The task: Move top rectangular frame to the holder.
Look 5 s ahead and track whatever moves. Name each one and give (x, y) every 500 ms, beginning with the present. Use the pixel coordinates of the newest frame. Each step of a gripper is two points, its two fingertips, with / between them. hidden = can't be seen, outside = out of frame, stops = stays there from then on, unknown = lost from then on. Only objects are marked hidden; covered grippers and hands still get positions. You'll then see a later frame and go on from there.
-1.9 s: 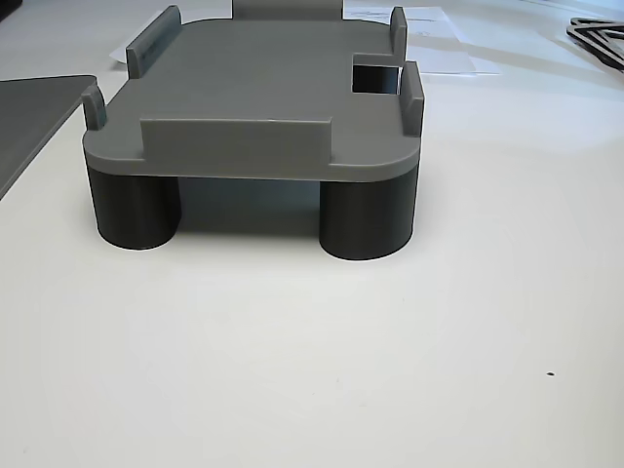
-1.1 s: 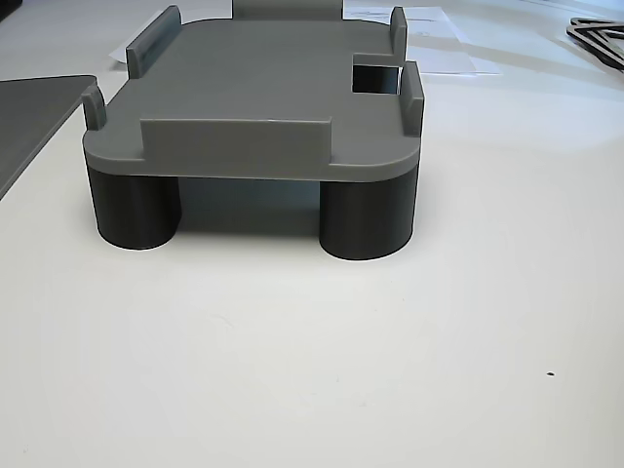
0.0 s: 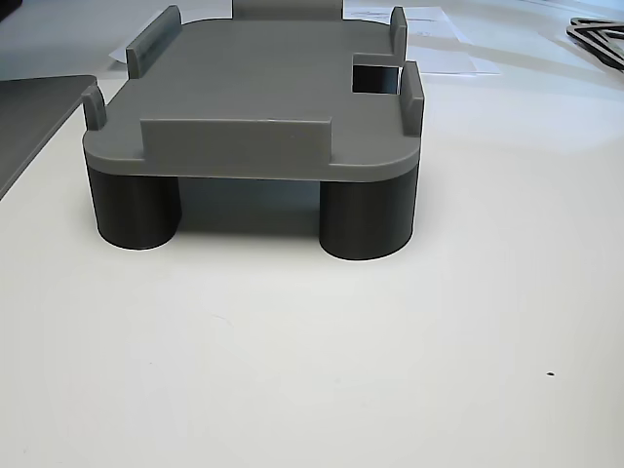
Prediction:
black rectangular frame with tan adhesive backing: hidden hidden hidden hidden (283, 0) (280, 9) (275, 24) (271, 40) (269, 51) (268, 61) (267, 70)
black robot gripper: outside outside outside outside (147, 22)/(170, 16) (141, 35)/(164, 28) (132, 56)/(156, 49) (122, 77)/(147, 70) outside outside outside

